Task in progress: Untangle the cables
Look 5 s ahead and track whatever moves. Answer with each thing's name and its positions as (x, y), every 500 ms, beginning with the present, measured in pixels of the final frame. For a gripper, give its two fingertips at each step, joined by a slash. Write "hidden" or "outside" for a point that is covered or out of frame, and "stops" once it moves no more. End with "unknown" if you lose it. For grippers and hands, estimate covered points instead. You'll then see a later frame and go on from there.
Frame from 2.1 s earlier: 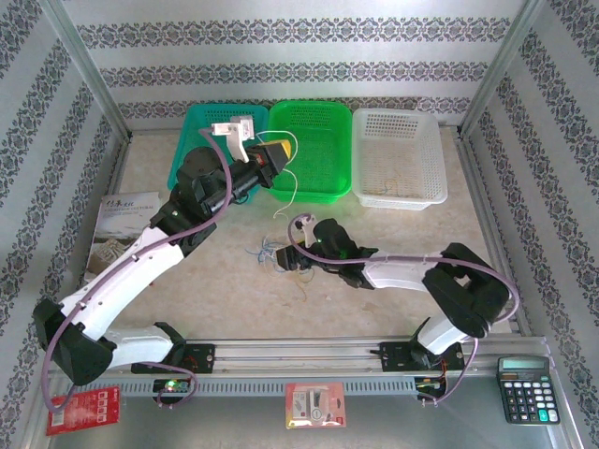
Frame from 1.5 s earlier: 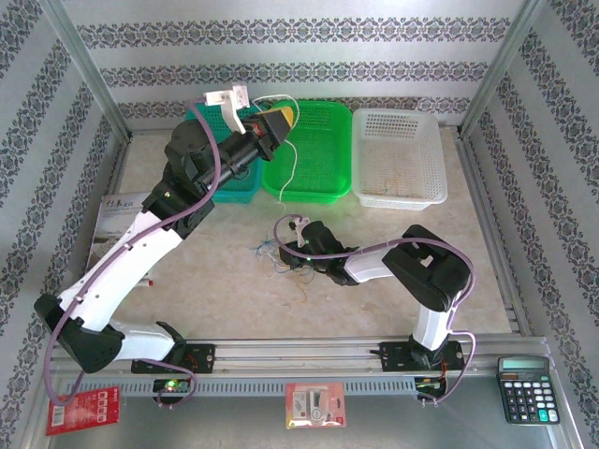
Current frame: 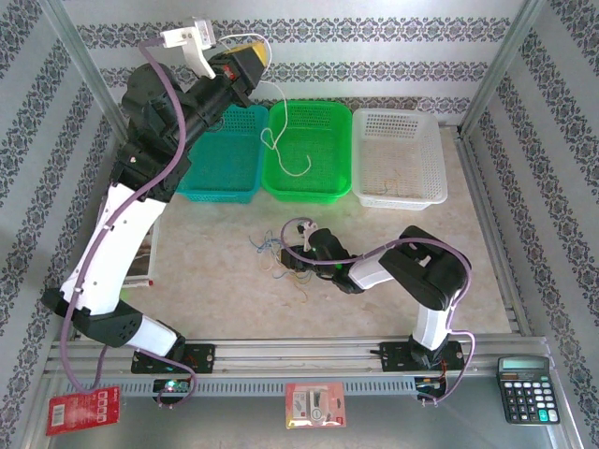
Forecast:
white cable: (274, 110) (272, 119) (293, 128) (307, 145) (314, 162) (316, 168) stops
robot's left gripper: (260, 47)/(260, 47) (265, 57)/(265, 57) (290, 72)/(291, 72) (307, 111)/(307, 111) (290, 142)/(310, 141) (280, 121)/(304, 120) (242, 179)/(268, 178) (220, 222)/(245, 212) (219, 235)/(244, 225) (220, 238)/(244, 228) (232, 234)/(252, 228)
robot's right gripper: (283, 252)/(290, 251) (282, 236)/(295, 235) (303, 227)/(316, 227) (317, 229)/(331, 229) (319, 232)/(333, 233) (318, 230)/(332, 230) (313, 243)/(328, 242) (284, 242)/(300, 237) (266, 249)/(282, 243) (280, 254)/(283, 254) (284, 259)/(287, 258)

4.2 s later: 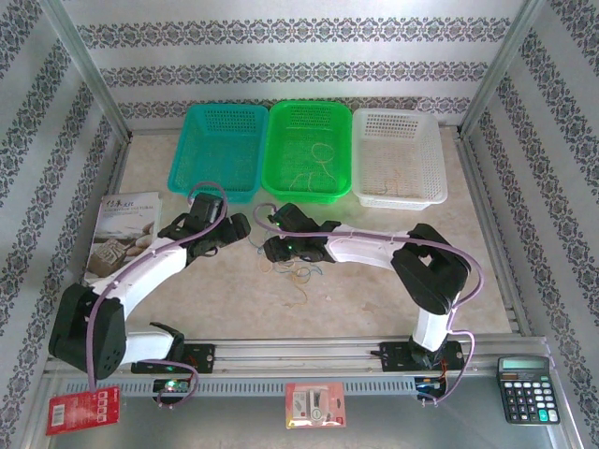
blue cable: (268, 246) (268, 247) (269, 248) (269, 248) (269, 248) (267, 245) (265, 231) (268, 208) (272, 194) (275, 188) (279, 181)
robot's left gripper: (218, 237)/(243, 226) (224, 236)/(246, 228) (237, 231)/(255, 226) (241, 233)/(256, 231) (244, 234)/(253, 233) (245, 227)/(245, 227) (240, 183)/(240, 183) (249, 143)/(249, 143) (254, 133)/(254, 133) (262, 136)/(263, 136) (273, 136)/(273, 136)
robot's right gripper: (270, 250)/(282, 246) (285, 260)/(287, 259) (284, 259)/(287, 259) (285, 260)/(287, 259) (285, 260)/(287, 259) (285, 260)/(287, 259) (290, 264)/(293, 263) (289, 260)/(295, 259) (291, 243)/(306, 241) (293, 240)/(311, 235) (272, 224)/(289, 217)

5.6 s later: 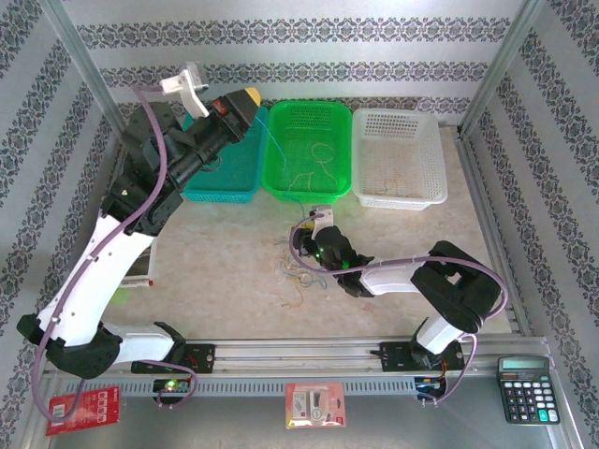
blue cable: (284, 172) (258, 140) (235, 113) (224, 106) (219, 136) (223, 155) (229, 169) (232, 178) stops
robot's left gripper: (257, 93)/(257, 93) (221, 65)/(221, 65) (175, 37)/(175, 37) (156, 27)/(156, 27) (198, 67)/(198, 67) (195, 108)/(214, 103) (193, 110)/(223, 101) (242, 211)/(261, 198) (272, 227)/(288, 216) (281, 224)/(291, 216) (289, 217)/(289, 217)
robot's right gripper: (294, 227)/(301, 226) (297, 234)/(308, 233) (306, 241)/(306, 241) (304, 245)/(304, 245) (300, 245)/(300, 245) (301, 244)/(301, 244) (301, 244)/(301, 244) (300, 244)/(300, 244) (299, 238)/(299, 238) stops

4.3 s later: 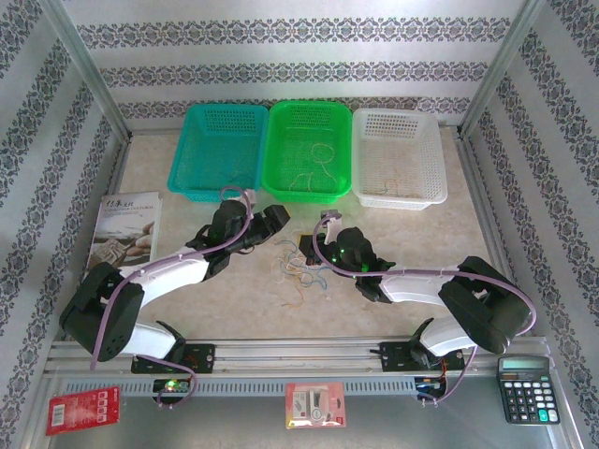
white cable: (293, 254) (295, 243) (299, 227) (312, 190) (324, 153) (321, 141) (306, 144) (291, 148) (298, 153) (304, 164) (307, 176)
robot's left gripper: (277, 223)/(289, 214) (287, 220)/(289, 218) (295, 187)/(295, 187) (295, 157)/(295, 157) (286, 117)/(286, 117) (282, 109)/(282, 109) (278, 110)/(278, 110) (285, 100)/(285, 100) (288, 95)/(288, 95) (291, 130)/(301, 125) (284, 119)/(302, 114)
robot's right gripper: (299, 237)/(299, 237) (297, 235)/(298, 235) (293, 239)/(299, 238) (293, 245)/(300, 245) (297, 253)/(305, 253) (295, 247)/(305, 247) (314, 220)/(325, 220) (372, 189)/(385, 195) (369, 196)/(381, 203) (362, 205)/(373, 211) (365, 191)/(377, 197)

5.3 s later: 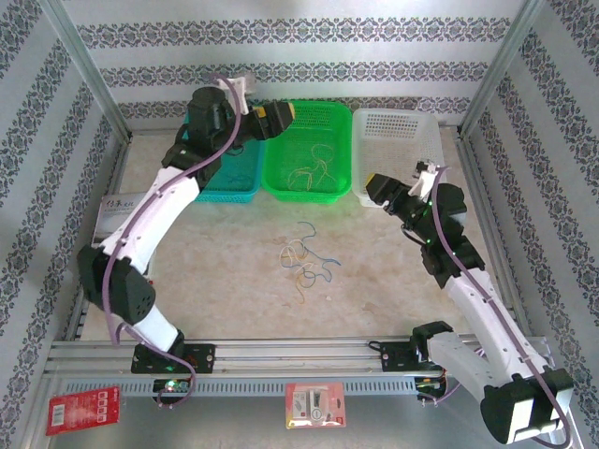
robot's left gripper: (271, 111)/(292, 109) (249, 161)/(273, 159) (251, 212)/(275, 209) (255, 220)/(278, 216) (258, 225)/(280, 221) (253, 220)/(276, 216) (249, 217)/(273, 212) (246, 219)/(271, 214) (247, 219)/(271, 214) (255, 224)/(275, 218) (259, 224)/(273, 218)
robot's right gripper: (369, 176)/(382, 182) (359, 184)/(372, 190) (321, 242)/(336, 243) (323, 266)/(339, 266) (326, 245)/(341, 246) (314, 234)/(326, 238) (307, 231)/(317, 235) (305, 233)/(312, 235) (305, 231)/(305, 231) (291, 229)/(292, 229) (283, 230)/(283, 230)

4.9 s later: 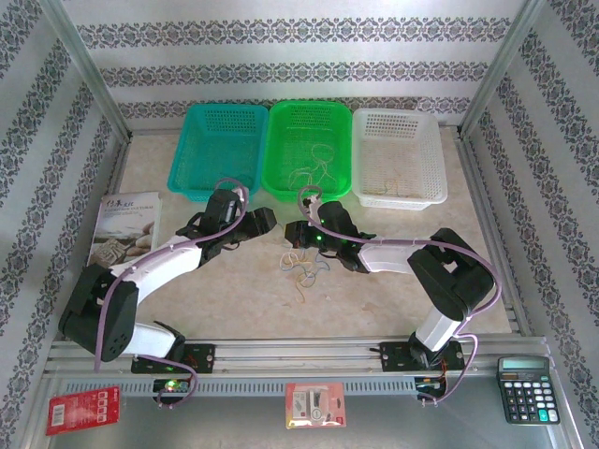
robot's left gripper: (257, 224)/(274, 218) (268, 219)/(273, 217) (276, 211)/(276, 211) (257, 212)/(270, 207) (212, 208)/(230, 195) (195, 202)/(213, 187) (196, 202)/(213, 187) (196, 202)/(214, 187) (199, 203)/(216, 188) (227, 224)/(242, 211) (253, 235)/(268, 226)
robot's right gripper: (284, 230)/(284, 230) (282, 230)/(283, 230) (282, 228)/(282, 228) (284, 233)/(289, 233) (272, 231)/(280, 230) (265, 238)/(274, 236) (270, 247)/(280, 244) (275, 246)/(278, 245) (279, 241)/(279, 241) (283, 232)/(284, 232) (273, 229)/(273, 229)

